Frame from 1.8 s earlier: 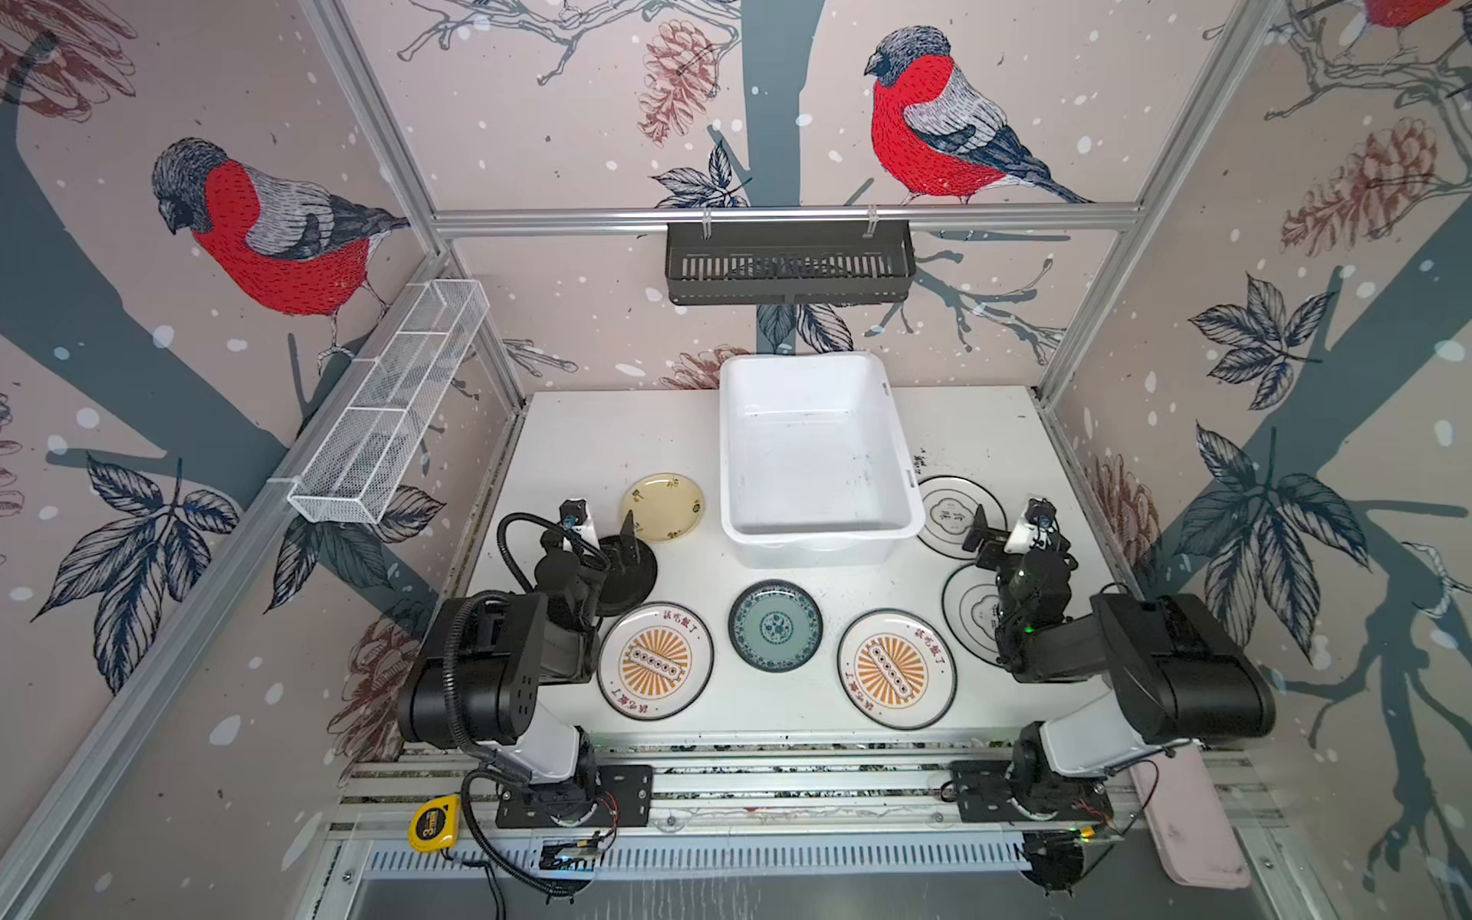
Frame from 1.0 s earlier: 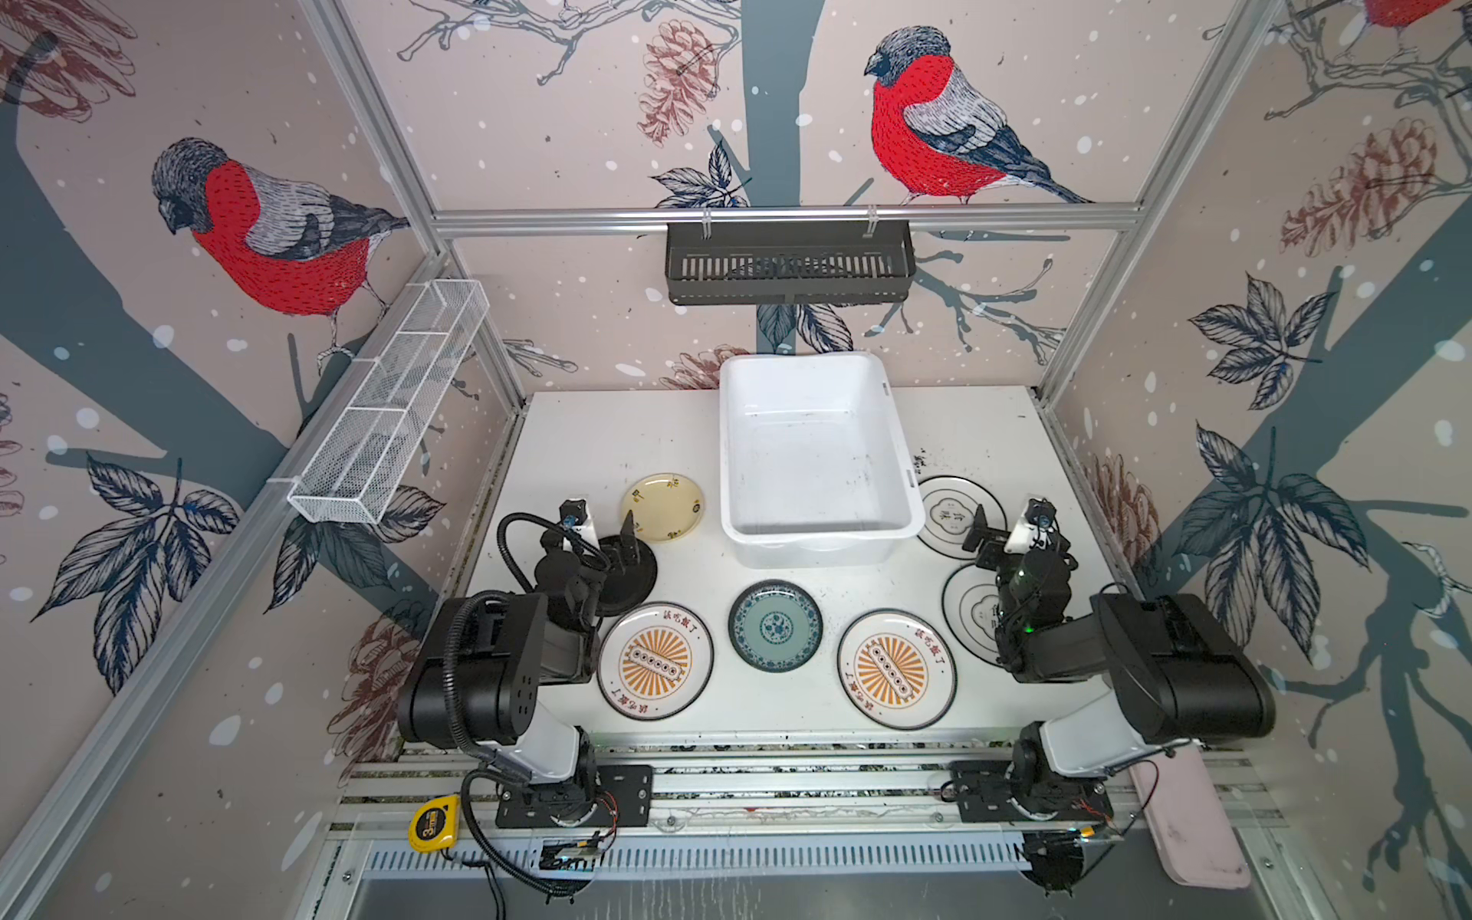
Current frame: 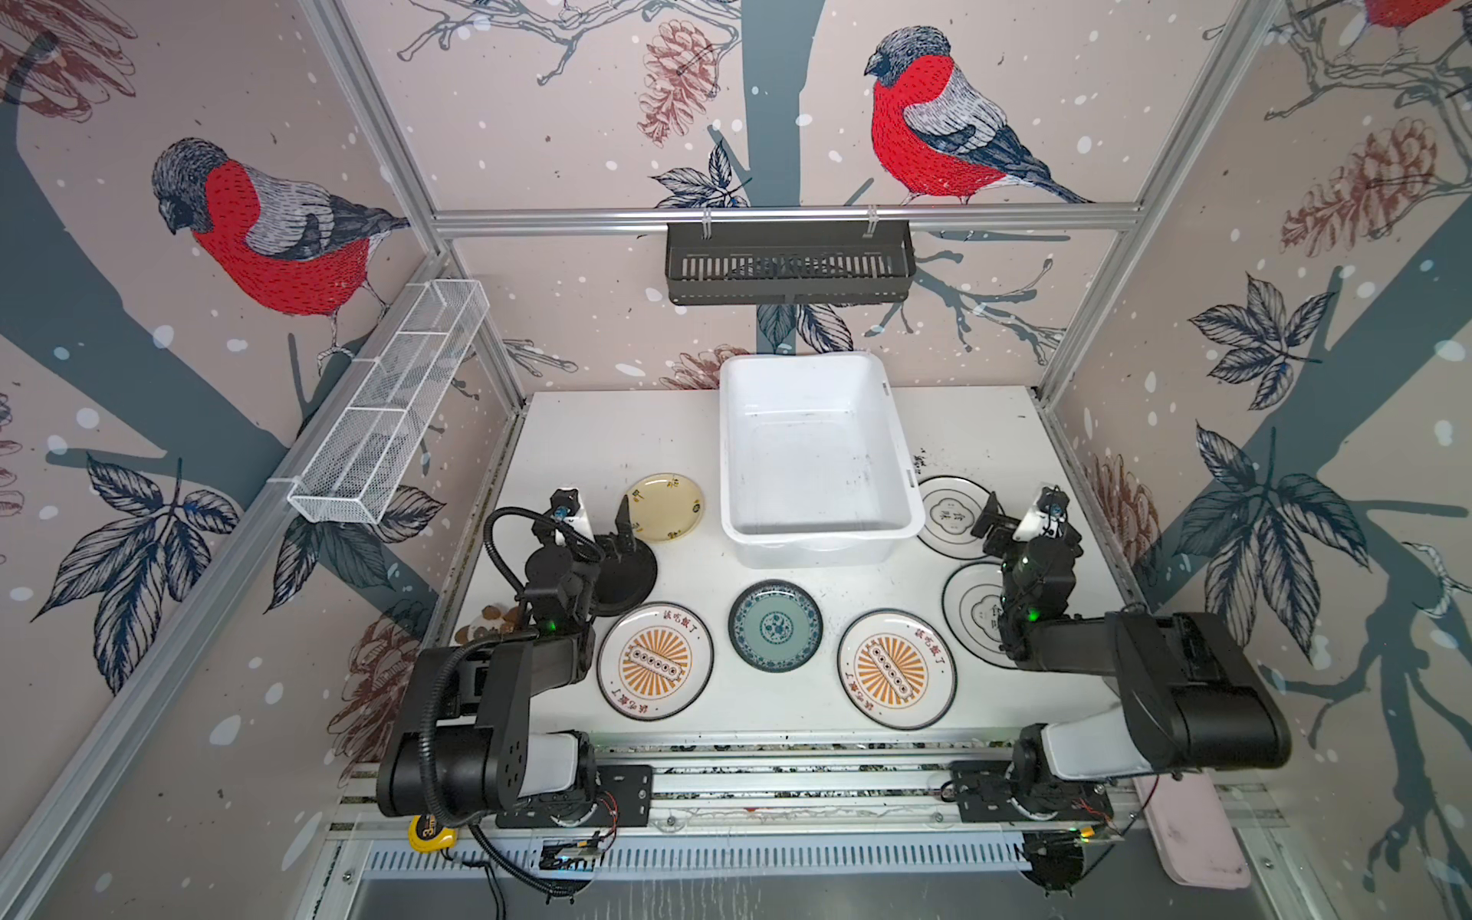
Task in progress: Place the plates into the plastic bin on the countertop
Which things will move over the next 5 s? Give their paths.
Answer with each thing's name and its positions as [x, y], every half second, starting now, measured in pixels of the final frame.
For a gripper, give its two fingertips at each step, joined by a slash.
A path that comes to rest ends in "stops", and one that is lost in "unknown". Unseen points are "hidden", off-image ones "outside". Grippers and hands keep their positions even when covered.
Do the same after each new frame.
robot's left gripper: [566, 498]/[624, 498] [572, 475]/[630, 480] [580, 427]/[638, 442] [617, 433]/[668, 455] [626, 436]/[675, 459] [633, 444]/[680, 467] [638, 448]/[684, 472] stops
robot's right gripper: [994, 496]/[1052, 513] [1023, 469]/[1080, 497] [1026, 471]/[1073, 504] [1014, 473]/[1046, 505] [999, 493]/[1024, 520] [1001, 512]/[1022, 537] [995, 526]/[1010, 547] [990, 527]/[1001, 542] [990, 527]/[997, 537] stops

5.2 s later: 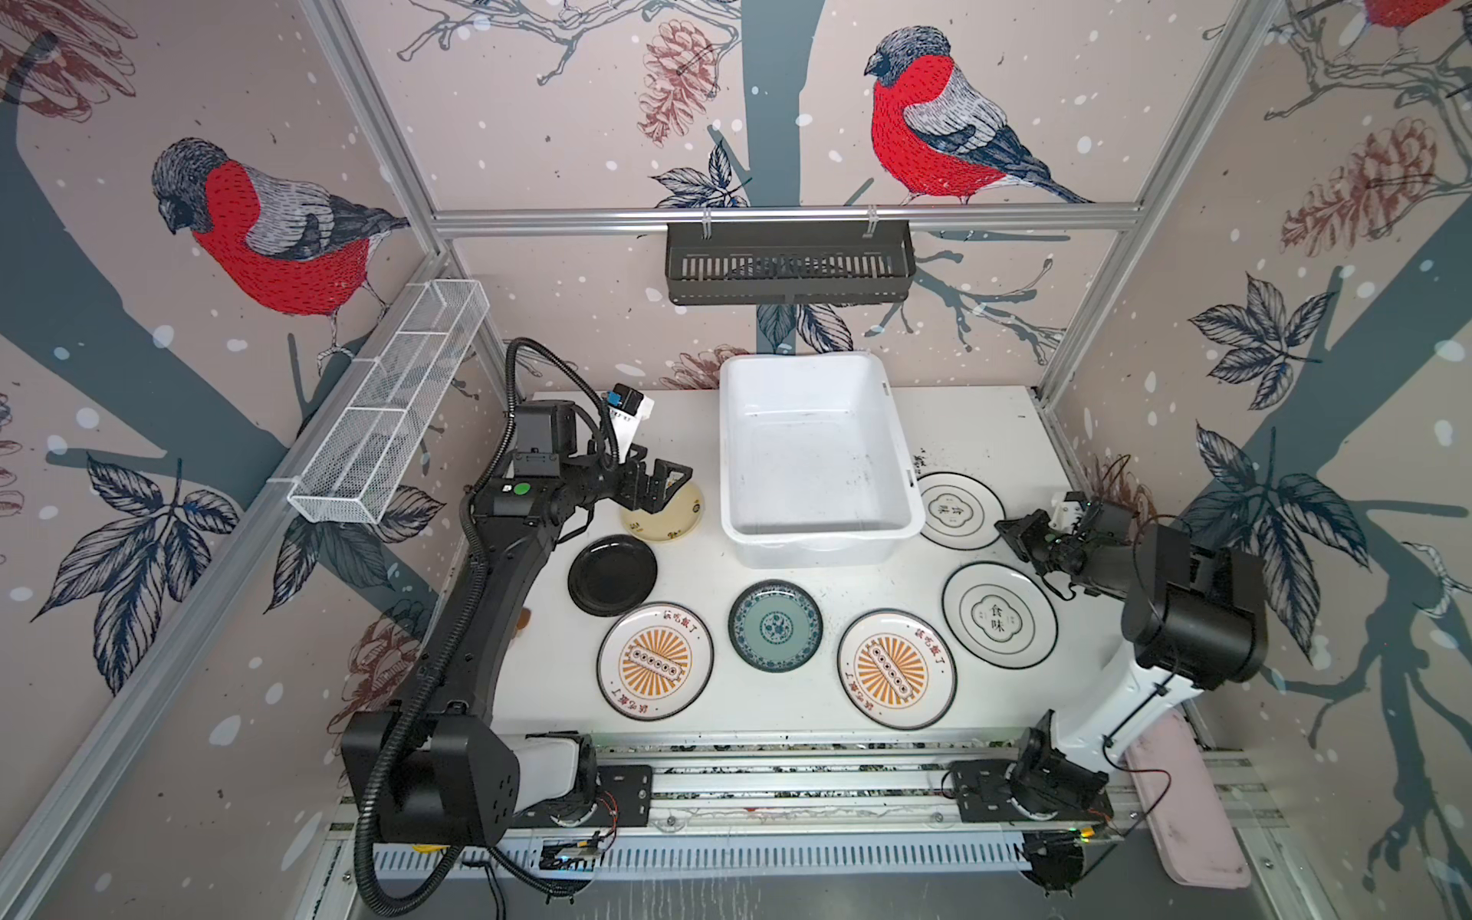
white plate with black rim: [957, 511] [967, 491] [982, 465] [996, 432] [897, 393] [827, 411] [783, 419] [781, 428] [780, 439] stops
robot's right gripper: [997, 526]/[998, 528] [1011, 503]/[1011, 505] [1028, 479]/[1029, 480] [1044, 445]/[1044, 447] [948, 397]/[949, 398] [846, 410]/[847, 411] [824, 419]/[826, 419] [813, 426]/[815, 427] [815, 439]/[817, 440] [817, 448]/[823, 452] [812, 445]/[830, 457]

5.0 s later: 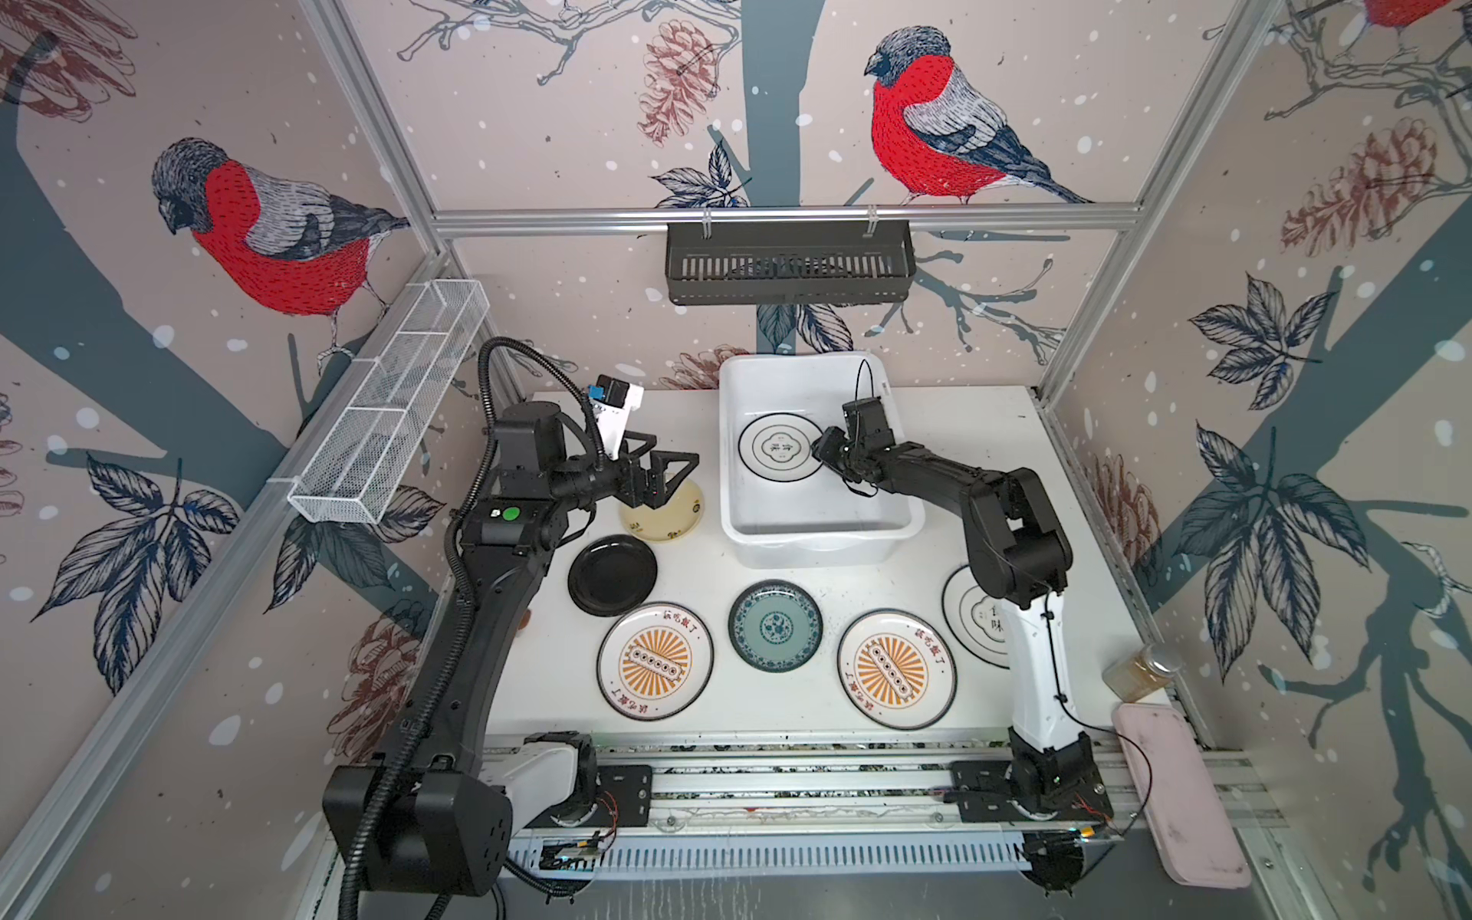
white plate with black rim: [998, 614] [998, 614] [998, 614] [998, 614] [998, 614] [998, 614] [998, 614] [995, 609] [984, 592] [976, 577] [971, 570]
robot's left gripper: [657, 439]/[696, 458] [656, 438]/[696, 458] [655, 437]/[696, 457] [658, 436]/[698, 457] [665, 431]/[704, 452] [660, 431]/[700, 453] [669, 427]/[709, 450] [674, 428]/[714, 452] [683, 430]/[721, 455] [689, 434]/[726, 461] [694, 437]/[731, 465]
robot's right gripper: [812, 445]/[830, 457] [810, 413]/[833, 425] [857, 419]/[896, 434] [976, 480]/[1024, 521] [1008, 571]/[1056, 619] [1011, 612]/[1056, 665] [999, 639]/[1042, 694] [988, 618]/[1024, 672] [983, 593]/[1010, 642] [987, 586]/[1005, 625] [987, 587]/[998, 613]

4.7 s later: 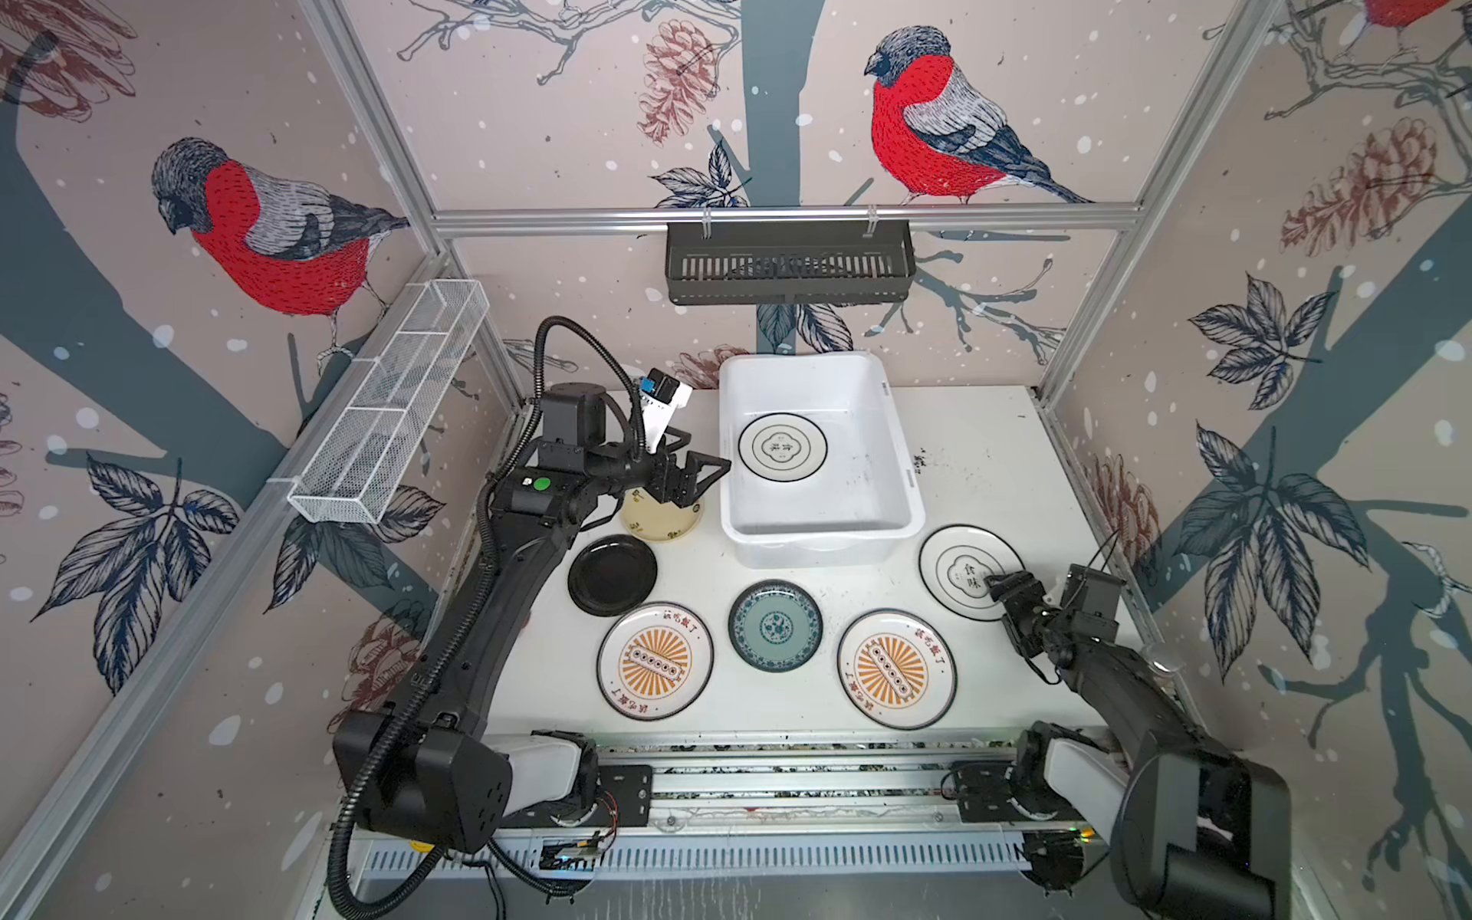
white plate with black rim: [973, 573] [970, 568] [968, 566] [968, 566] [969, 566] [971, 567] [976, 561] [1003, 535] [1024, 500] [969, 452] [890, 407]
robot's right gripper: [987, 585]/[1002, 620] [988, 588]/[997, 612] [993, 595]/[998, 612] [995, 602]/[998, 612] [997, 607]/[999, 612] [999, 607]/[1000, 610] [1006, 599]/[1007, 601] [1035, 570]/[1035, 572] [1059, 539]/[1060, 541] [1040, 484]/[1040, 486] [931, 429]/[932, 430]

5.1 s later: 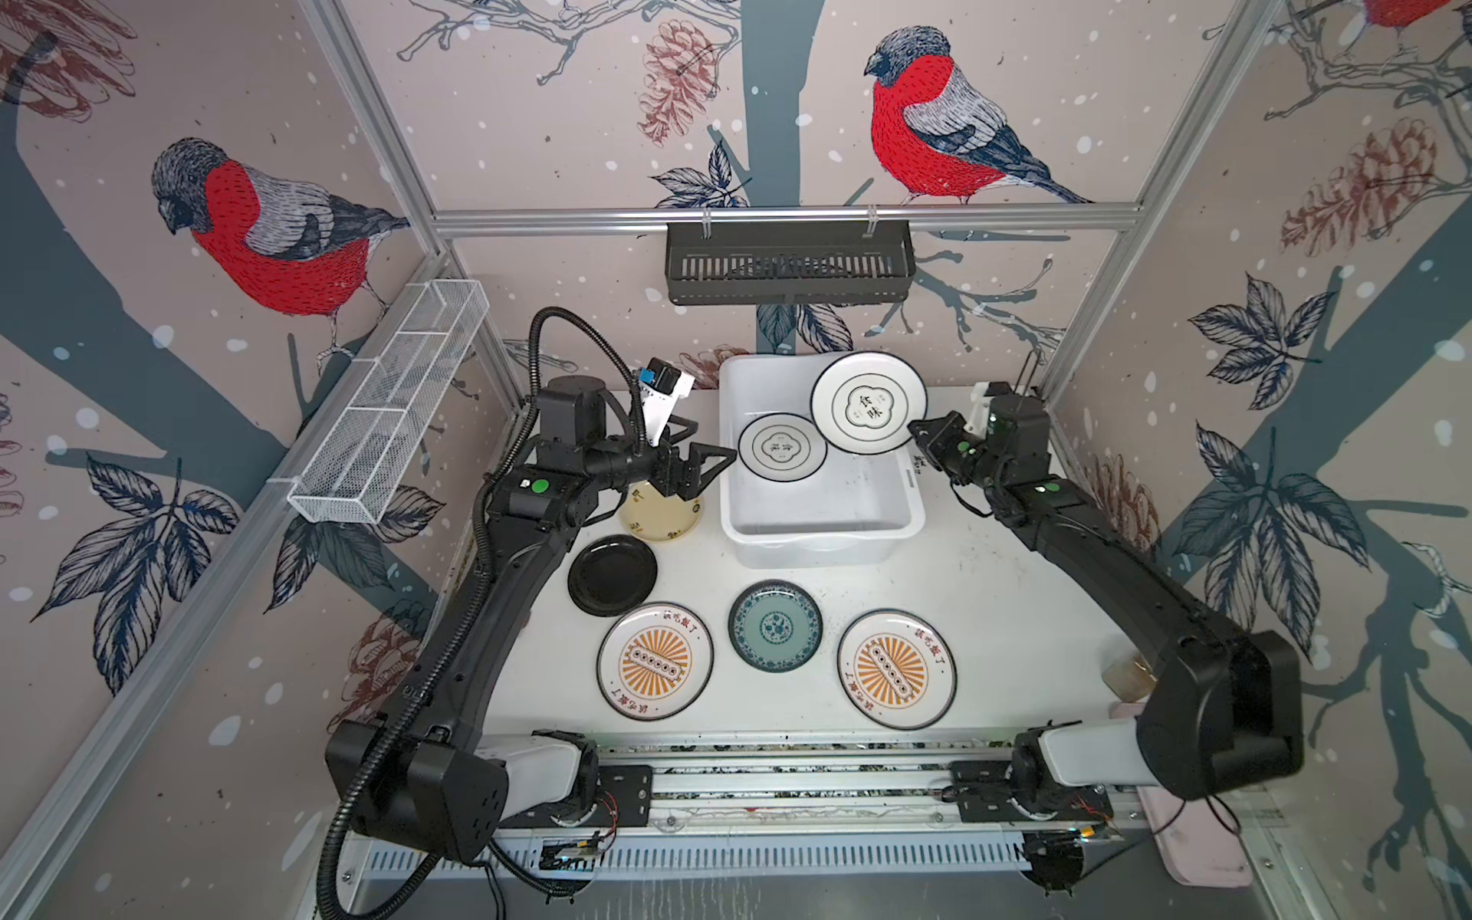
white plate with black rim: [869, 402] [814, 406] [792, 418] [787, 432] [785, 438] stops
robot's right gripper: [911, 425]/[912, 426] [846, 420]/[847, 422] [824, 428]/[825, 429] [819, 438]/[820, 440] [816, 444]/[818, 446] [814, 448]/[820, 453] [811, 447]/[821, 456] [812, 448]/[824, 458] [817, 415]/[831, 425] [846, 420]/[867, 427] [902, 450]/[957, 460]

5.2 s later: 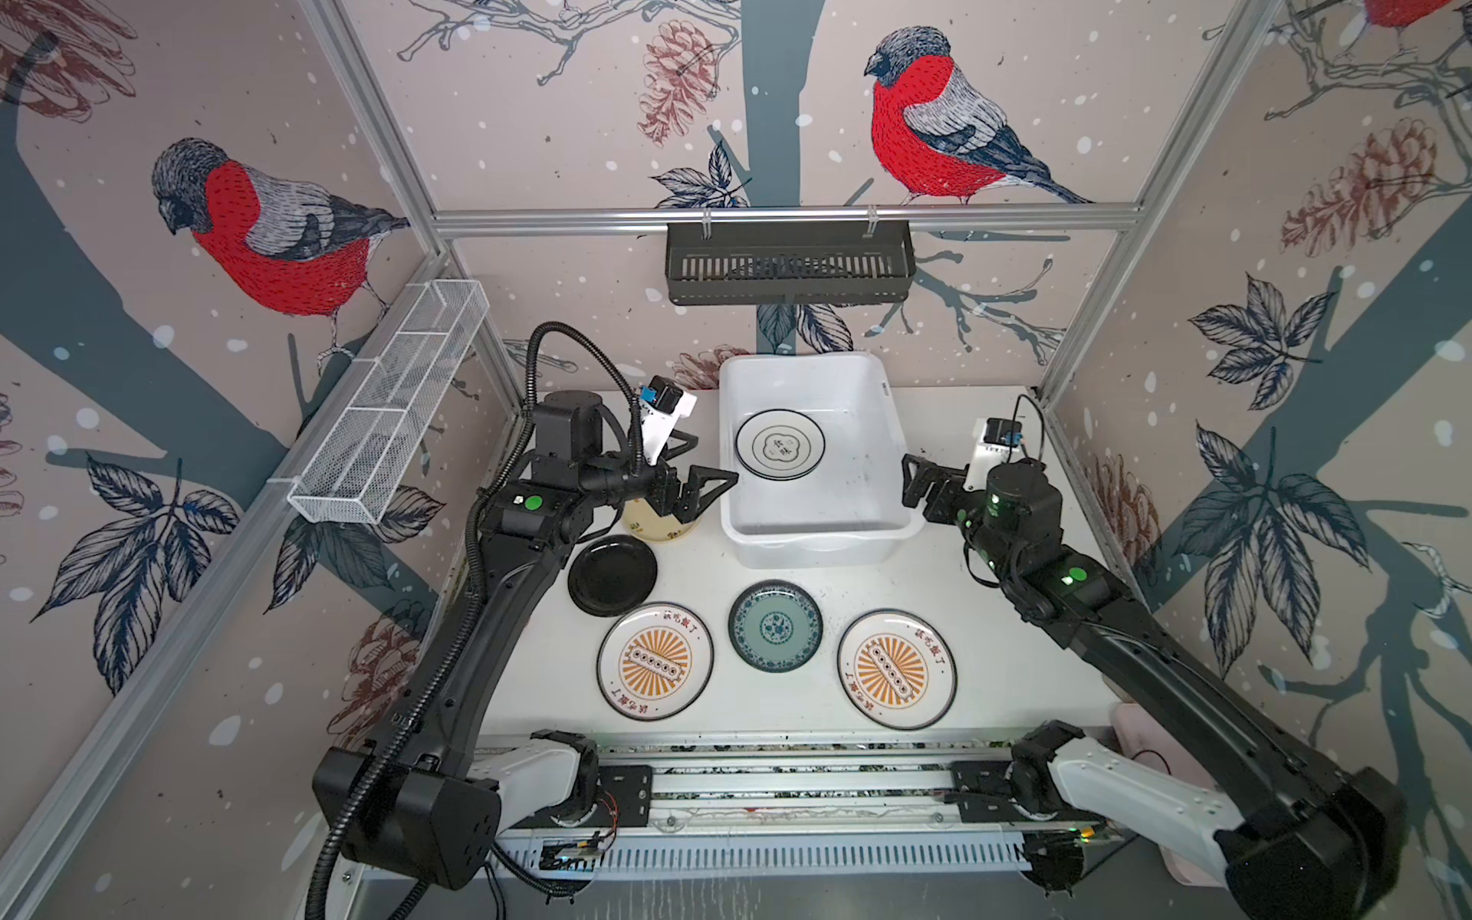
plate with orange sunburst pattern: [897, 669] [897, 669] [897, 669] [897, 669] [897, 669] [903, 661] [931, 635] [959, 606] [973, 591] stops
robot's left gripper: [698, 440]/[736, 476] [698, 440]/[736, 476] [703, 438]/[740, 473] [704, 439]/[741, 474] [704, 440]/[741, 475] [704, 440]/[741, 476] [704, 442]/[741, 477] [705, 442]/[742, 477] [705, 442]/[742, 478] [709, 438]/[745, 474] [734, 449]/[766, 493]
robot's right gripper: [907, 458]/[963, 468] [931, 502]/[981, 524] [887, 603]/[930, 617] [828, 705]/[866, 706] [808, 711]/[847, 712] [808, 711]/[849, 712] [843, 675]/[886, 682] [876, 631]/[921, 642] [892, 607]/[938, 619] [976, 589]/[1016, 624] [984, 620]/[1015, 660]

